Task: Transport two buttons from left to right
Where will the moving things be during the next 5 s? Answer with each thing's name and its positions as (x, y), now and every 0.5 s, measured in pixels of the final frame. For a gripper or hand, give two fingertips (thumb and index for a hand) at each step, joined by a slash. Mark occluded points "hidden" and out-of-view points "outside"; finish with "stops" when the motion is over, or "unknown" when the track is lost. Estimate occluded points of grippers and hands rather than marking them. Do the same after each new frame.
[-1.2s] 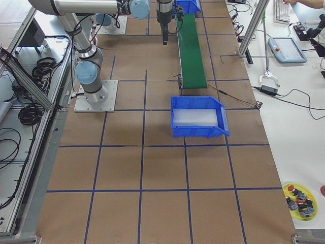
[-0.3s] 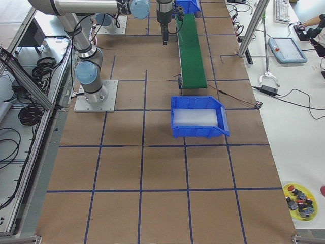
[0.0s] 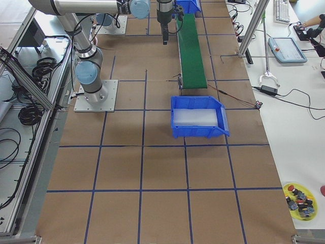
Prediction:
robot's left gripper: outside outside outside outside outside outside/(170, 0) (171, 1)/(171, 6) (170, 4)/(170, 9) (171, 5)/(171, 9) (172, 4)/(172, 7) outside/(175, 0)

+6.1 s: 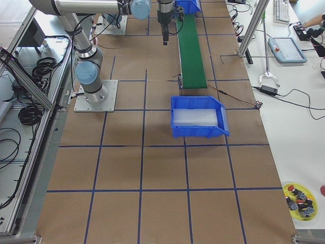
yellow-capped push button: hidden hidden (186, 8) (186, 13) (186, 17) (186, 19) (186, 21) (187, 23) (187, 25) (187, 27) (187, 29)
robot's left gripper: outside outside/(183, 2) (184, 10)/(184, 13) (184, 16)/(185, 18) (184, 16)/(185, 20) (186, 8)/(187, 14) outside/(184, 4) outside outside outside outside

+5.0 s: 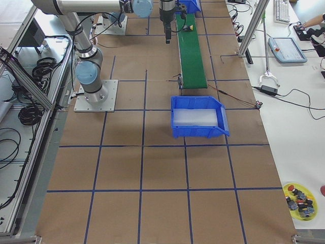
yellow-capped push button: (187, 28) (188, 30) (188, 32) (188, 34) (188, 36) (189, 38) (189, 39) (189, 41) (190, 44) (190, 46) (191, 48)
robot's left gripper: outside outside/(182, 4) (183, 3)/(183, 8) (184, 4)/(183, 9) (185, 4)/(185, 6) outside outside outside outside/(190, 1) (187, 3)/(188, 6) (186, 9)/(186, 12)

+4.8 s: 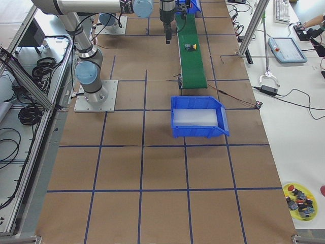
yellow-capped push button: (190, 47) (191, 49) (191, 51) (192, 53) (192, 56) (192, 58) (193, 60) (193, 62) (193, 65) (194, 67) (196, 68)
red-capped push button: (187, 6) (187, 9) (186, 13) (186, 16) (187, 18) hidden hidden hidden hidden hidden hidden
human hand: (301, 27)/(297, 27) (301, 27)/(297, 27) (301, 27)/(297, 27) (301, 27)/(297, 27) (301, 27)/(297, 27) (301, 27)/(297, 27) (301, 27)/(297, 27) (301, 27)/(297, 27) (303, 26)/(300, 25) (308, 23)/(305, 22) outside
robot's left gripper: (187, 7)/(187, 10) (185, 13)/(186, 16) (185, 16)/(186, 19) (186, 16)/(187, 19) (188, 8)/(190, 14) outside/(187, 5) outside/(178, 0) outside stops
robot's right gripper: (166, 34)/(168, 44) (166, 33)/(168, 43) (166, 34)/(168, 44) (166, 34)/(168, 44) (166, 35)/(168, 45) (181, 39)/(183, 49) (199, 39)/(202, 49) (197, 48)/(199, 59) (195, 56)/(197, 66) (194, 61)/(195, 71) (194, 67)/(195, 73)

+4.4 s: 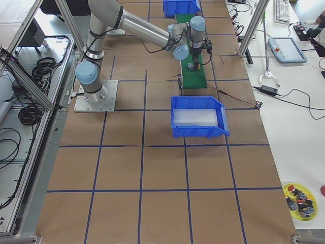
yellow-capped push button: (193, 67) (196, 68) (199, 69) (199, 75) (194, 94) (190, 110) (188, 117) (187, 118) stops
red-capped push button: hidden hidden hidden hidden hidden (189, 37) (189, 38) hidden hidden hidden (190, 47)
human hand: (308, 23)/(305, 22) outside outside outside outside (303, 27)/(299, 27) stops
robot's right gripper: (194, 61)/(195, 70) (194, 66)/(195, 73) (198, 69)/(199, 73) (201, 72)/(202, 76) (197, 94)/(199, 100) (191, 109)/(192, 115) (188, 115)/(190, 121) (187, 117)/(189, 123) (189, 110)/(193, 123) (193, 94)/(195, 107) (194, 64)/(194, 77)

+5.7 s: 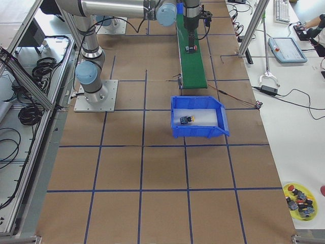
red-capped push button: (191, 49) (191, 51) (191, 53) (192, 55) (192, 57) (192, 59) (193, 61) (193, 63) (193, 64) stops
robot's right gripper: (191, 42)/(191, 52) (192, 49)/(192, 58) (193, 54)/(193, 64) (193, 55)/(193, 65) (194, 54)/(194, 64) (194, 55)/(194, 65) (194, 56)/(194, 66) (194, 58)/(194, 68) (195, 61)/(195, 71) (194, 63)/(194, 72) (193, 66)/(193, 70)

